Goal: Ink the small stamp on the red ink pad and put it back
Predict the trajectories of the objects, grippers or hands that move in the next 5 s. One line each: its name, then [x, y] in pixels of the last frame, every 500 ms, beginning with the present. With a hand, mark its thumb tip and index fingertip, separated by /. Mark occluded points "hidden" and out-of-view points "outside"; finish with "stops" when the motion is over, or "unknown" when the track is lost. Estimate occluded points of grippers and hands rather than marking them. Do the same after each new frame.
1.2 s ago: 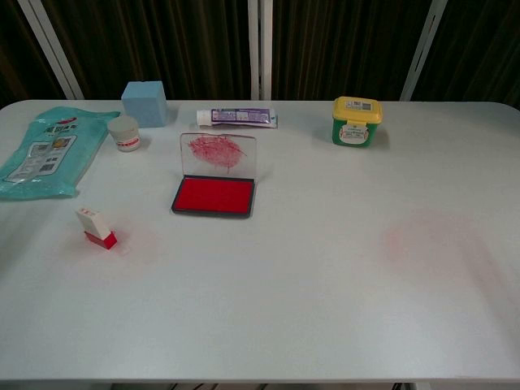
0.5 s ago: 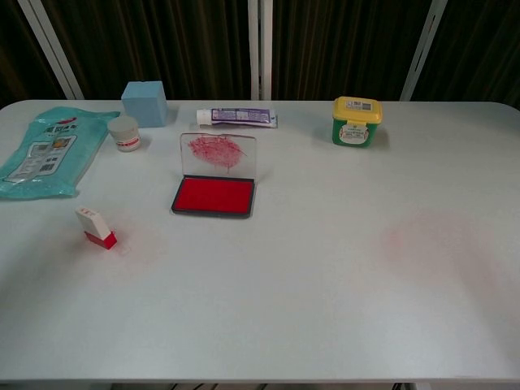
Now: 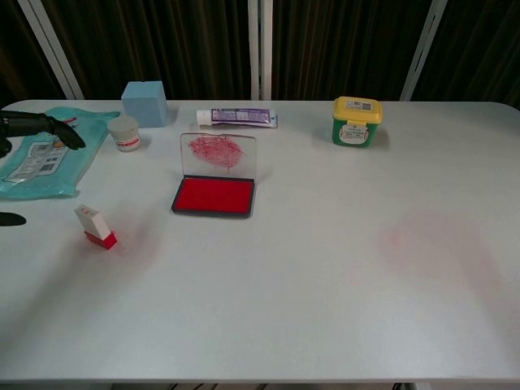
small white and red stamp: [96, 227] [96, 227] [96, 227] [96, 227] [113, 208] [142, 176] [222, 167] [221, 176] [218, 184] [168, 174] [94, 197]
robot hand: [24, 220]/[84, 146] [73, 239]/[114, 196] [85, 236]/[108, 214] [89, 233]/[103, 220] [108, 212]/[118, 199] [138, 180]/[148, 165] [220, 170]/[230, 156] [220, 179]/[229, 165] [218, 188]/[226, 174] [166, 177]/[175, 163] [91, 201]/[100, 186]

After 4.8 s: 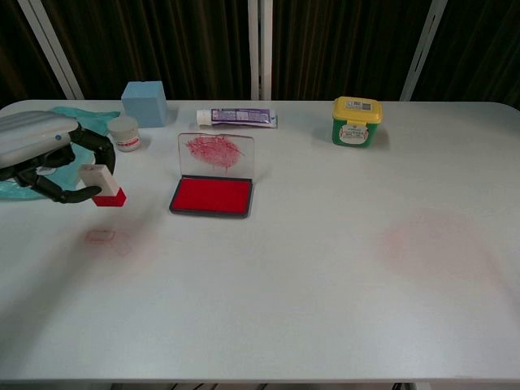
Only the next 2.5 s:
small white and red stamp: [103, 185] [81, 214] [88, 224] stops
robot hand: [100, 189]/[109, 175] [79, 218]/[86, 204] [84, 228]/[93, 214] [84, 228]/[95, 214] [81, 227]/[103, 207] [69, 232]/[106, 186]

